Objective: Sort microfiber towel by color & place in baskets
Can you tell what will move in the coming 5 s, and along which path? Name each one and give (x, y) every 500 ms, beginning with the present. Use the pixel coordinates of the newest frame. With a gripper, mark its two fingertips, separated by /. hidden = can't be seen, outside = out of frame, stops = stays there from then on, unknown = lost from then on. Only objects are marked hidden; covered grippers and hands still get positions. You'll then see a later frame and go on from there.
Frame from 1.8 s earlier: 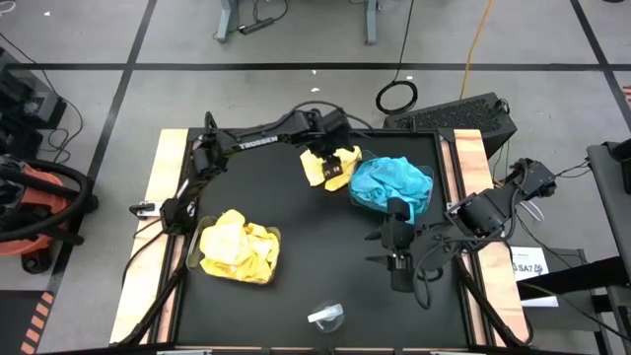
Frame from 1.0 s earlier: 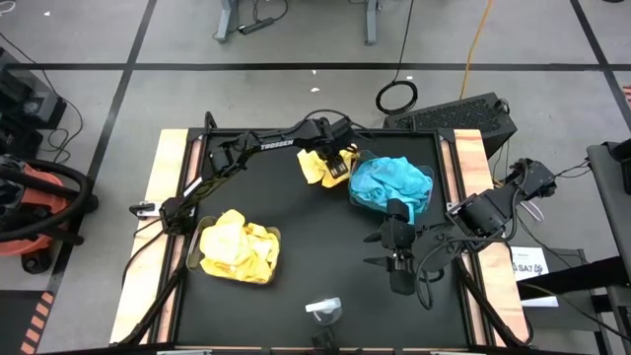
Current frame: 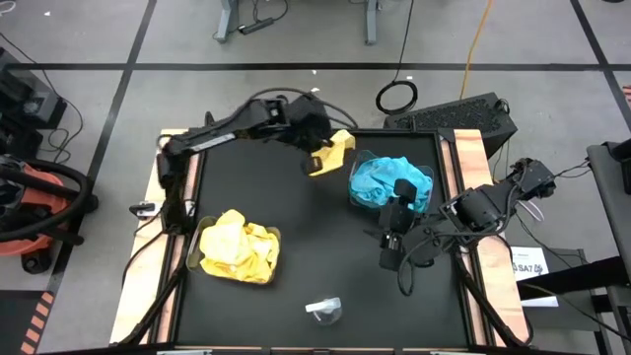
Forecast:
yellow microfiber towel: (330, 153) (293, 177) (251, 217) (239, 233) (235, 243) (237, 248) (240, 252) (240, 251) stops
robot's left gripper: (324, 144)/(324, 145) (284, 168)/(284, 168) (238, 207)/(238, 208) (219, 240)/(219, 240) (219, 237)/(219, 237) (230, 252)/(230, 252) (235, 254)/(235, 255) (238, 250)/(235, 259) (232, 240)/(227, 255) (233, 216)/(229, 232) (226, 179)/(228, 196)
robot's right gripper: (364, 230)/(368, 214) (360, 212)/(365, 196) (356, 201)/(361, 185) (355, 197)/(360, 181) (355, 197)/(359, 181) (354, 199)/(359, 183) (354, 199)/(359, 183) (354, 201)/(358, 185) (364, 196)/(367, 179) (395, 179)/(397, 161) (421, 167)/(423, 150)

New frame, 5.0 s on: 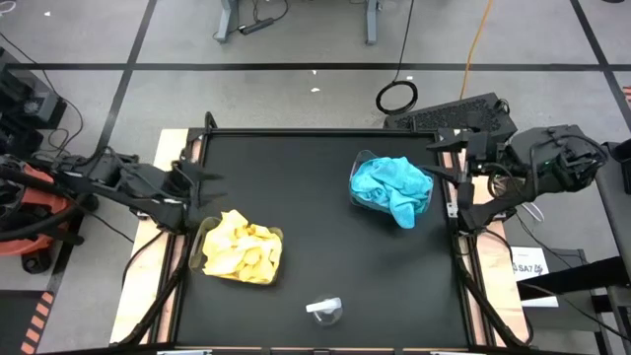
robot's left gripper: (226, 179)/(228, 196) (224, 174)/(226, 189) (227, 172)/(231, 184) (233, 177)/(236, 187) (238, 181)/(242, 193) (243, 194)/(244, 208) (248, 207)/(248, 221) stops
robot's right gripper: (421, 167)/(423, 150) (423, 178)/(425, 164) (425, 179)/(427, 169) (406, 191)/(409, 181) (399, 198)/(402, 187) stops

